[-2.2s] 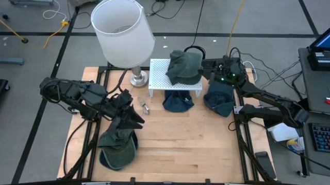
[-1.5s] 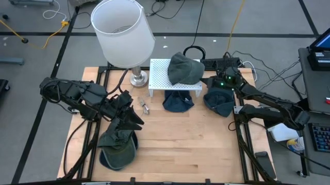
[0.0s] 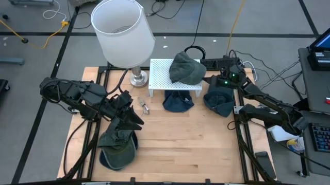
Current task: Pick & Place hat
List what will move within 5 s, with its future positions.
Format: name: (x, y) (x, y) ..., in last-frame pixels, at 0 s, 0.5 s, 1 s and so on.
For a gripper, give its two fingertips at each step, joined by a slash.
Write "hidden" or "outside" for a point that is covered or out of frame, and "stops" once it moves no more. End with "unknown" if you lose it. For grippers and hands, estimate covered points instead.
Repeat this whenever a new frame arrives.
robot's left gripper: (144, 124)/(142, 129) (144, 124)/(142, 129) (144, 124)/(142, 129) (144, 124)/(142, 129) (144, 124)/(142, 129) (144, 124)/(141, 130) (144, 125)/(141, 130) (144, 125)/(141, 130) (131, 139)/(130, 144) (107, 179)/outside outside
robot's right gripper: (202, 77)/(205, 78) (200, 70)/(202, 71) (202, 69)/(203, 71) (205, 65)/(206, 64) (188, 67)/(190, 62) (173, 74)/(174, 67) (178, 84)/(178, 79) (178, 84)/(179, 79) (180, 99)/(179, 92) (180, 116)/(177, 110) (180, 124)/(177, 117)

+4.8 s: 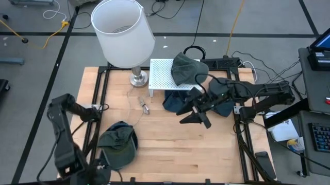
green baseball cap: (117, 146) (117, 146) (117, 146) (117, 146) (117, 147) (116, 147) (115, 148) (115, 148) (115, 147) (119, 146) (129, 144)
navy blue baseball cap: (119, 146) (119, 146) (119, 146) (119, 146) (119, 146) (119, 146) (119, 146) (119, 146) (119, 145) (120, 145) (127, 145)
robot's left gripper: outside (105, 183)/outside (106, 182)/outside (107, 167)/(105, 176) (112, 159)/(110, 164) (111, 157)/(108, 162) (105, 164)/(101, 168) (107, 163)/(103, 168) (109, 157)/(106, 162) (111, 159)/(111, 160) (126, 153)/(126, 153)
robot's right gripper: (180, 122)/(177, 115) (182, 129)/(178, 121) (183, 130)/(180, 123) (184, 131)/(180, 123) (184, 131)/(181, 123) (185, 131)/(182, 123) (186, 131)/(183, 123) (185, 130)/(182, 122) (185, 131)/(183, 123) (187, 136)/(185, 129) (185, 132)/(183, 123)

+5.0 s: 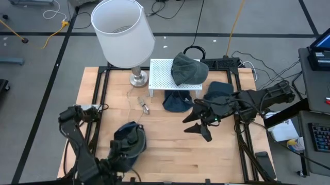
green baseball cap: (129, 144) (144, 131) (169, 127) (167, 101) (167, 80) (174, 73) (176, 75) (177, 80) (216, 96) (224, 105) (220, 110)
navy blue baseball cap: (127, 145) (138, 134) stops
robot's left gripper: (126, 153)/(126, 153) (140, 137)/(140, 137) (156, 134)/(156, 134) (150, 114)/(150, 114) (155, 104)/(155, 104) (159, 102)/(159, 102) (159, 104)/(159, 105) (155, 97)/(157, 99) (160, 108)/(162, 111) (177, 123)/(177, 125) (183, 118)/(182, 122)
robot's right gripper: (185, 132)/(183, 123) (187, 135)/(185, 126) (196, 144)/(191, 136) (203, 118)/(198, 111) (194, 84)/(195, 79) (190, 81)/(192, 76) (191, 80)/(192, 77) (199, 82)/(199, 81) (223, 89)/(222, 88) (236, 105)/(234, 104) (240, 109)/(238, 108)

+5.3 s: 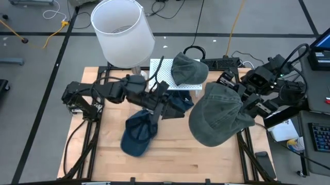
green baseball cap: (218, 114) (207, 111) (196, 108) (186, 105) (177, 94) (169, 83) (163, 78) (163, 80) (167, 80) (177, 77) (190, 69)
robot's left gripper: (184, 112)/(184, 116) (191, 116)/(189, 120) (188, 128)/(186, 130) (175, 123)/(175, 123) (155, 91)/(155, 91) (147, 87)/(147, 87) (148, 88)/(148, 88) (149, 90)/(149, 90) (149, 89)/(149, 90) (144, 102)/(146, 105) (141, 108)/(142, 111)
robot's right gripper: (239, 110)/(237, 109) (231, 111)/(229, 110) (230, 105)/(224, 101) (225, 94)/(215, 91) (211, 84)/(206, 85) (199, 76)/(191, 81) (189, 80)/(184, 85) (183, 84)/(180, 88) (184, 88)/(184, 88) (198, 73)/(198, 73) (197, 59)/(197, 59)

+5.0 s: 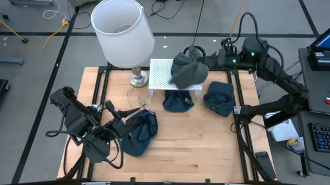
green baseball cap: (190, 69) (197, 62) (192, 62) (202, 62) (197, 64) (192, 67) (190, 68) (189, 68) stops
robot's left gripper: (141, 108)/(142, 111) (141, 109)/(143, 112) (142, 112)/(144, 115) (142, 112)/(144, 115) (146, 115)/(147, 118) (148, 117)/(149, 121) (148, 118)/(149, 121) (148, 119)/(149, 122) (148, 119)/(149, 122) (151, 120)/(151, 124) (151, 121)/(152, 124)
robot's right gripper: (197, 59)/(197, 59) (196, 47)/(196, 47) (196, 51)/(196, 51) (208, 48)/(208, 48) (196, 55)/(196, 55) (186, 52)/(186, 52) (178, 61)/(178, 61) (174, 59)/(175, 58) (177, 61)/(184, 57) (183, 79)/(188, 71) (190, 105)/(196, 96)

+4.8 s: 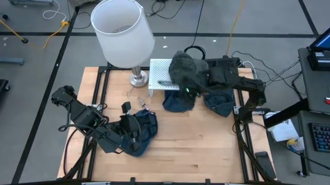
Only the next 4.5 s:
navy blue baseball cap: (220, 99) (220, 99) (220, 99) (220, 99) (220, 99) (220, 99) (222, 98) (231, 92) (245, 71) (241, 68)
robot's left gripper: (151, 121)/(152, 124) (151, 121)/(152, 124) (152, 119)/(153, 122) (155, 117)/(156, 120) (156, 116)/(157, 119) (156, 114)/(157, 118) (157, 113)/(157, 116) (157, 114)/(158, 117) (157, 116)/(158, 119) (159, 120)/(160, 123)
robot's right gripper: (185, 96)/(190, 87) (208, 110)/(215, 103) (225, 94)/(234, 93) (233, 80)/(243, 80) (231, 79)/(240, 80) (225, 91)/(234, 92) (229, 92)/(230, 92) (241, 82)/(241, 82) (259, 64)/(259, 64) (256, 59)/(256, 59)

